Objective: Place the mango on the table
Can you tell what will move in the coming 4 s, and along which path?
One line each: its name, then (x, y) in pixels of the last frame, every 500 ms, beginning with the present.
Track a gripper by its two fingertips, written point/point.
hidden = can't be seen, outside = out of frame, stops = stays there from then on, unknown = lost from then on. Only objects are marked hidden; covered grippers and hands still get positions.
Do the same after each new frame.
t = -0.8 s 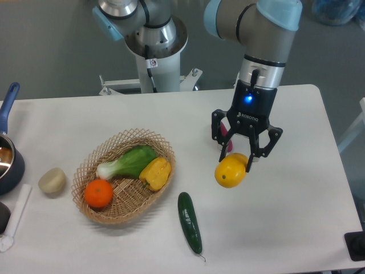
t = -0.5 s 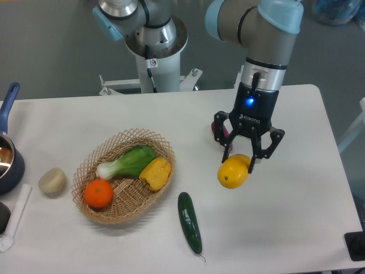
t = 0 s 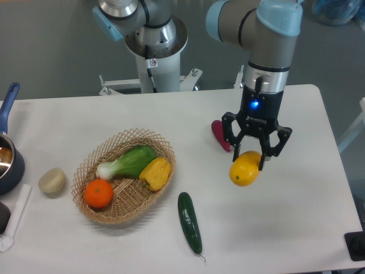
yellow mango: (246, 168) (254, 164) (244, 176) (235, 186) (233, 187) stops
gripper: (254, 168)/(239, 164) (262, 163)/(248, 159) (250, 180)/(238, 176) (243, 186)/(232, 181) (241, 186)/(230, 182) (240, 187)/(228, 181) (248, 189)/(223, 179) (257, 188)/(227, 176) (294, 179)/(257, 169)

